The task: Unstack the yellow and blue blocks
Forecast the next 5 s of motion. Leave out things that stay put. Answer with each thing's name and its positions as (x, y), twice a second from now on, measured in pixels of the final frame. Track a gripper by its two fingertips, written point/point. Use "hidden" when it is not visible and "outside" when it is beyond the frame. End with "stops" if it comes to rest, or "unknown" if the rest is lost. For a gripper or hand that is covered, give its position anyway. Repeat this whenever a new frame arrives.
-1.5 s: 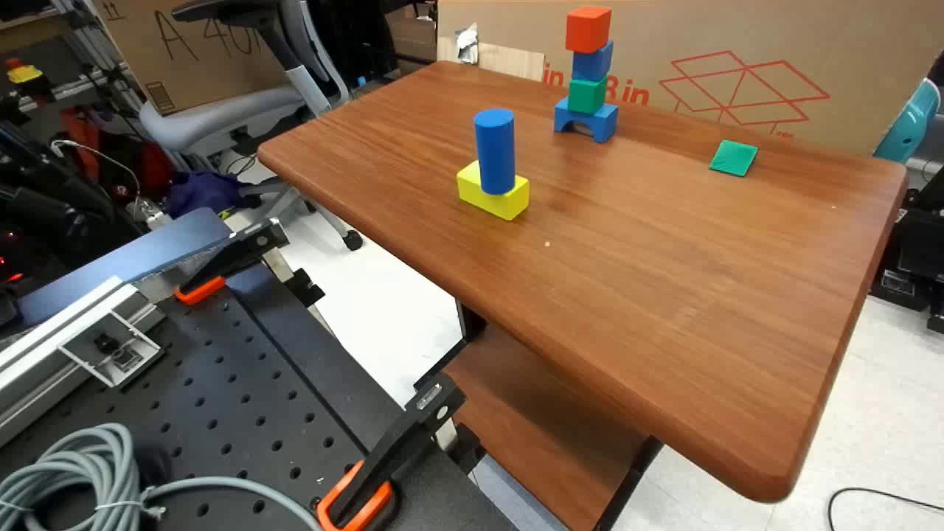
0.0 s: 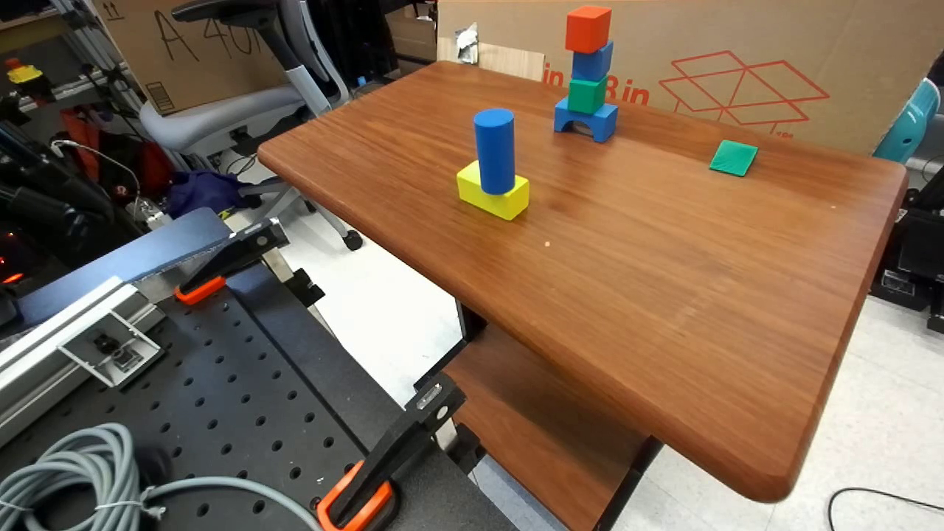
blue cylinder block: (496, 152) (496, 152) (496, 152) (496, 152) (496, 152) (496, 152) (496, 152) (503, 149) (606, 107) (724, 124) (709, 239)
black robot gripper: outside outside outside outside (403, 80)/(499, 117) (420, 95)/(507, 129) (444, 117)/(518, 146) (476, 133)/(521, 150) (576, 86)/(629, 96) (690, 100)/(757, 111) (680, 210)/(742, 237)

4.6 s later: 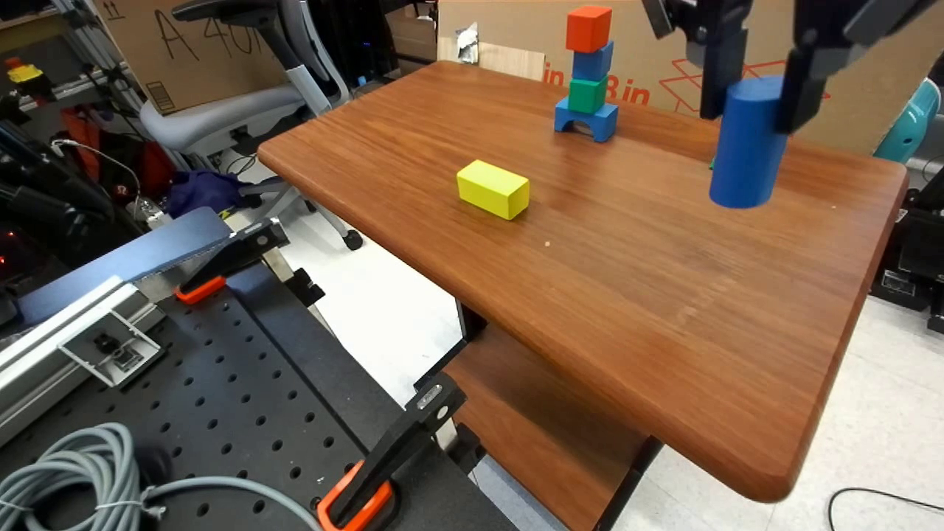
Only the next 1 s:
blue cylinder block: (751, 142) (701, 257) (679, 276)
black robot gripper: (715, 117)/(788, 130) (673, 227)/(733, 257) (659, 245)/(706, 279)

